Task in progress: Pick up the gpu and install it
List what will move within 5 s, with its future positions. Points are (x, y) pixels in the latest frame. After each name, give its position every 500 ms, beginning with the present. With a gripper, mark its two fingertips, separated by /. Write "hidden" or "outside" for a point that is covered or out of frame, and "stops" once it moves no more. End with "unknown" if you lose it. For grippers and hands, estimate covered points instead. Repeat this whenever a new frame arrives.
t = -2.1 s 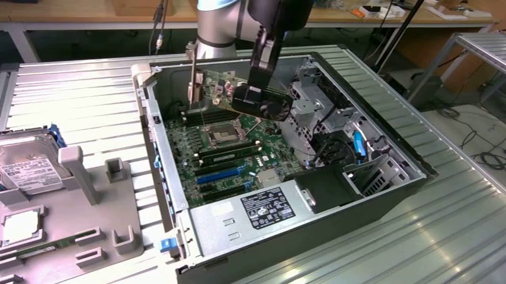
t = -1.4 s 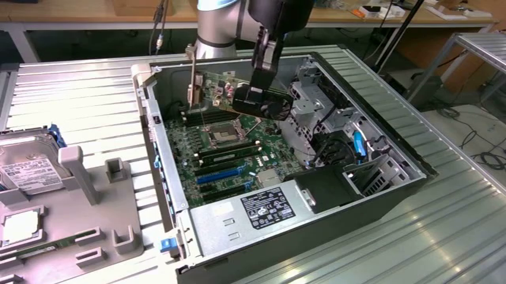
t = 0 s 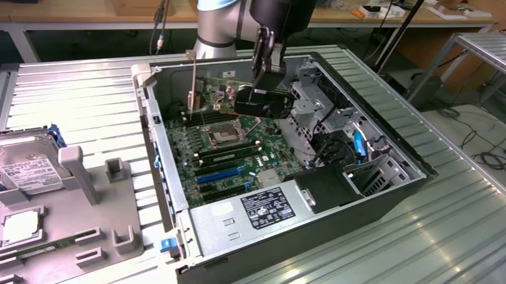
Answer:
graphics card: (241, 95) (241, 97) (242, 98) (243, 99) (243, 100) (244, 101) (244, 102) stops

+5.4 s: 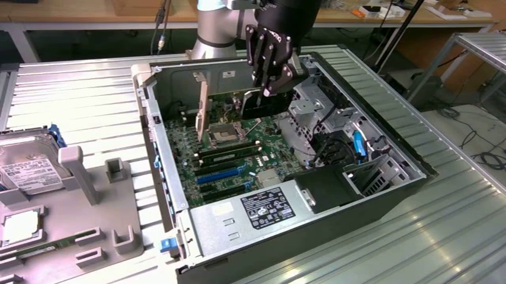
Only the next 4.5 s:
graphics card: (245, 106) (245, 106) (245, 106) (245, 107) (245, 107) (245, 108) (244, 111) (243, 118) (241, 125) (240, 133)
gripper: (256, 96)/(261, 102) (257, 96)/(261, 102) (257, 96)/(261, 102) (256, 98)/(261, 104) (256, 98)/(261, 104) (256, 98)/(261, 104) (256, 98)/(261, 105) (255, 105)/(259, 112) (254, 111)/(257, 117) (252, 121)/(255, 127)

